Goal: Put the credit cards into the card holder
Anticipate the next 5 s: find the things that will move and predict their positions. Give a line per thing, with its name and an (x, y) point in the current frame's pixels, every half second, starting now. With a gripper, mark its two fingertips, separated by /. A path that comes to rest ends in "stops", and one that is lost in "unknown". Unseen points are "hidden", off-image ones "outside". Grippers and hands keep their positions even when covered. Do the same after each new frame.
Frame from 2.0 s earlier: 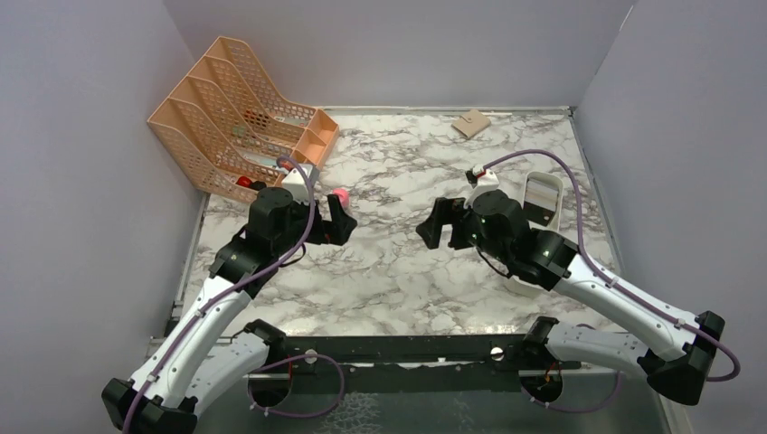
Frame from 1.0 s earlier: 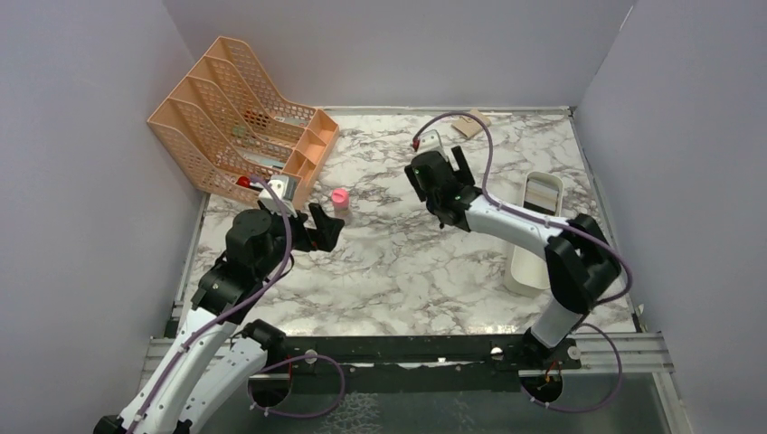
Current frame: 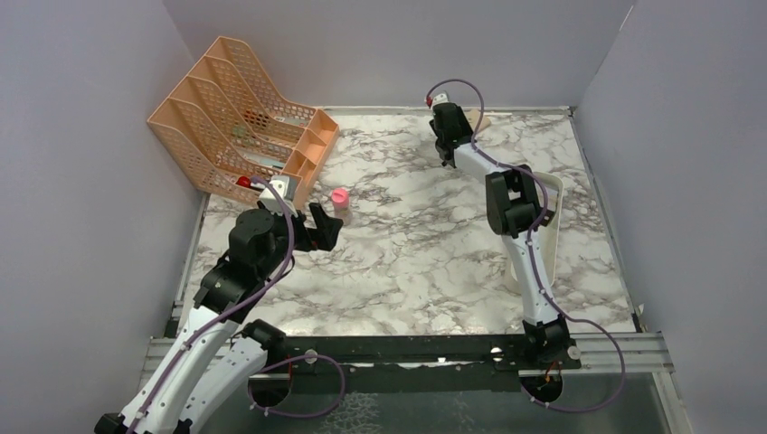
tan card holder with blue lining: (471, 123) (476, 121) (478, 129) (453, 187) (433, 248) (435, 253) (435, 253) (432, 251) (419, 243) (417, 254) (409, 265)
robot's left gripper: (308, 215)/(340, 219) (308, 215)/(340, 219) (306, 215)/(339, 217) (304, 218)/(337, 220) (303, 219)/(336, 220) (304, 219)/(337, 221) (304, 219)/(337, 221) (308, 221)/(340, 223) (341, 225)/(363, 227) (358, 232)/(374, 235) (360, 227)/(375, 235)
robot's right gripper: (454, 137)/(468, 130) (466, 134)/(470, 132) (465, 141)/(465, 141) (446, 198)/(446, 198) (420, 255)/(422, 255) (419, 238)/(429, 236) (428, 247)/(439, 245) (432, 246)/(433, 246) (425, 225)/(425, 225) (418, 229)/(418, 229) (426, 242)/(426, 242)

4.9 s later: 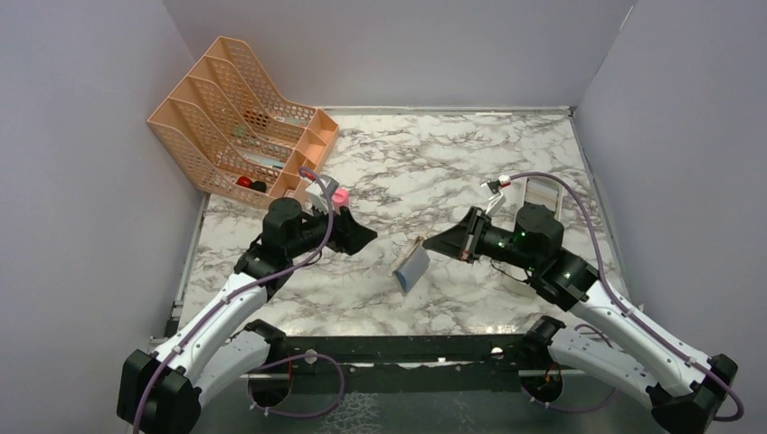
robot's left gripper: (361, 225)/(376, 232) (358, 221)/(373, 229) (366, 224)/(382, 230) (384, 231)/(401, 240) (410, 262)/(425, 282) (397, 261)/(406, 273) (416, 258)/(416, 258) (395, 264)/(395, 264) (402, 267)/(402, 267) (399, 270)/(399, 270) (394, 273)/(394, 273)
robot's right gripper: (425, 242)/(425, 242) (415, 254)/(416, 254) (404, 257)/(409, 257) (414, 244)/(433, 241) (439, 226)/(457, 229) (437, 225)/(454, 228) (436, 239)/(450, 243) (429, 255)/(440, 260) (419, 259)/(429, 263) (413, 265)/(424, 270) (407, 266)/(418, 271)

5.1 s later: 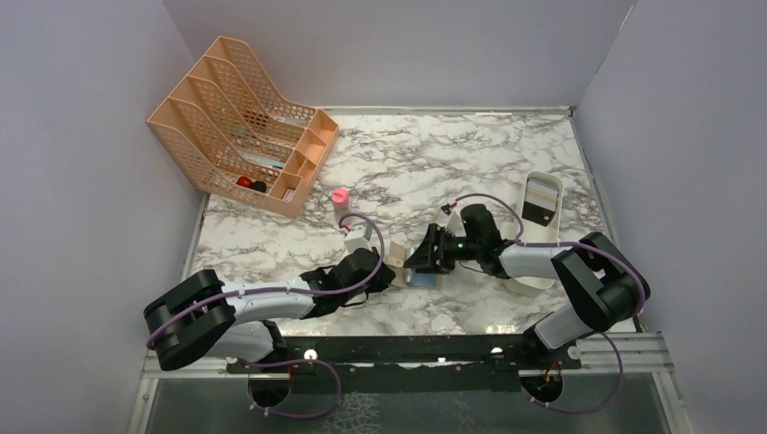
robot's right gripper: (405, 264)/(416, 269) (398, 257)/(404, 261) (394, 257)/(397, 260) (392, 244)/(400, 247) (415, 256)/(429, 258) (414, 264)/(429, 267) (404, 259)/(415, 262) (397, 260)/(405, 263) (393, 261)/(399, 264) (394, 262)/(400, 265) (408, 254)/(421, 257)

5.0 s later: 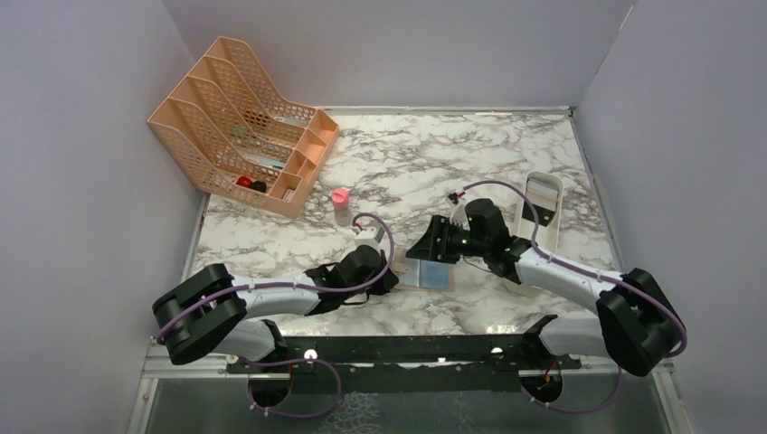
robot's left gripper: (397, 279)/(397, 279) (397, 279)/(397, 279) (397, 279)/(397, 279) (397, 279)/(397, 279) (394, 279)/(402, 278) (388, 282)/(401, 282) (392, 278)/(408, 279) (394, 278)/(401, 278) (383, 272)/(394, 273) (383, 270)/(396, 272) (371, 265)/(384, 266)
robot's right gripper: (407, 254)/(421, 256) (426, 262)/(443, 265) (426, 266)/(442, 270) (415, 265)/(428, 269) (401, 262)/(410, 266) (397, 263)/(405, 267) (394, 257)/(402, 262) (400, 248)/(411, 250) (410, 257)/(419, 258) stops

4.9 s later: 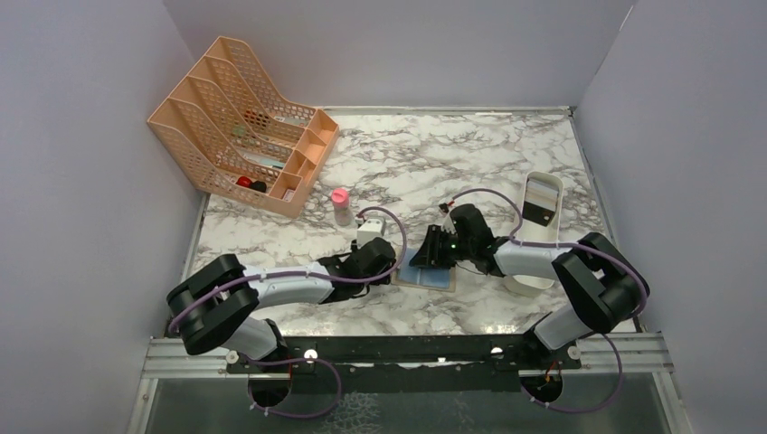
robot's left gripper: (375, 266)/(388, 268) (375, 262)/(387, 265) (380, 263)/(392, 269) (380, 259)/(393, 265) (374, 257)/(388, 260) (384, 257)/(399, 261) (386, 266)/(394, 268) (389, 266)/(404, 271) (394, 268)/(410, 272) (393, 268)/(405, 270) (385, 259)/(399, 263)
robot's right gripper: (411, 263)/(418, 264) (411, 263)/(418, 264) (410, 263)/(417, 264) (410, 264)/(417, 265) (410, 264)/(417, 265) (408, 262)/(413, 263) (413, 255)/(424, 255) (434, 215)/(448, 214) (429, 253)/(437, 253) (451, 205)/(467, 202) (514, 190)/(531, 183)

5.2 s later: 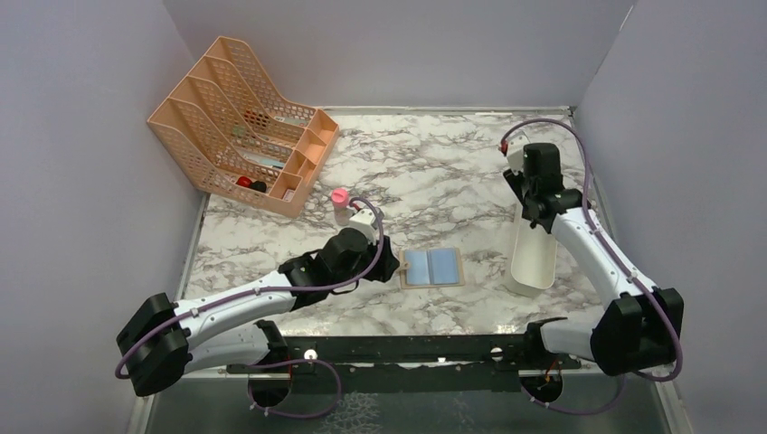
robot's right gripper: (532, 192)/(549, 183) (533, 212)/(546, 201) (534, 210)/(545, 199) (538, 207)/(546, 200) (540, 201)/(547, 196) (540, 198)/(546, 193) (536, 205)/(546, 196) (539, 206)/(550, 197) (541, 203)/(549, 196) stops

